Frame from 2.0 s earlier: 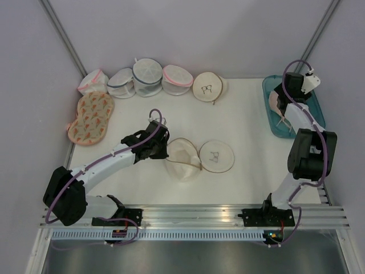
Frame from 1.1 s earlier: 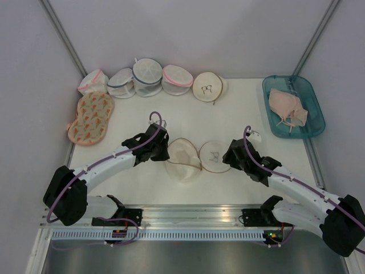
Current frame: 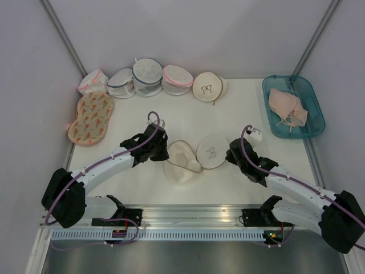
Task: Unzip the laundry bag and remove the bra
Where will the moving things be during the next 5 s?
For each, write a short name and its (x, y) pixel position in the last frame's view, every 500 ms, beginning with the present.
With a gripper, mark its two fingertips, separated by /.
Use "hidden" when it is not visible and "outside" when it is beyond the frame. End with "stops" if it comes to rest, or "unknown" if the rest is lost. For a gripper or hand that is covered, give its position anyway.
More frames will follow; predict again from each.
round cream mesh laundry bag: (195, 158) (194, 150) (194, 152) (191, 153) (191, 153) (189, 152) (188, 150) (188, 151) (188, 151) (186, 150) (184, 148)
robot's left gripper: (168, 156)/(168, 156) (168, 150)/(168, 150) (167, 148)/(167, 148) stops
robot's right gripper: (228, 152)/(228, 152) (215, 129)/(215, 129) (189, 144)/(190, 144) (221, 156)/(234, 159) (219, 156)/(227, 161) (220, 154)/(220, 154) (217, 127)/(217, 127) (186, 144)/(186, 144) (216, 147)/(226, 149) (215, 142)/(219, 145) (218, 144)/(218, 144)

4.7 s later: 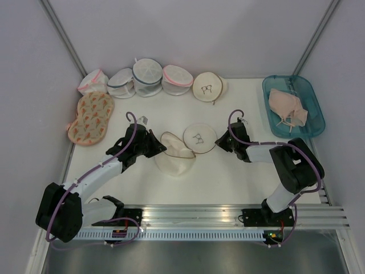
round cream mesh laundry bag: (185, 149) (184, 148) (179, 153) (178, 155) (178, 154) (178, 155) (177, 156) (177, 156) (177, 156) (173, 156) (162, 155)
robot's left gripper: (166, 148)/(166, 148) (165, 148)/(165, 148) (167, 146)/(167, 146) (161, 148)/(173, 141) (157, 147)/(170, 139) (168, 144)/(178, 140) (165, 149)/(176, 148) (170, 150)/(170, 150) (169, 150)/(169, 150) (168, 150)/(168, 150) (159, 151)/(159, 151)
robot's right gripper: (216, 142)/(216, 142) (219, 139)/(219, 139) (186, 137)/(186, 137) (173, 159)/(173, 159) (172, 158)/(172, 158) (169, 163)/(169, 163) (165, 173)/(173, 160) (184, 154)/(195, 144) (191, 153)/(203, 145) (193, 149)/(205, 142) (196, 145)/(208, 139)

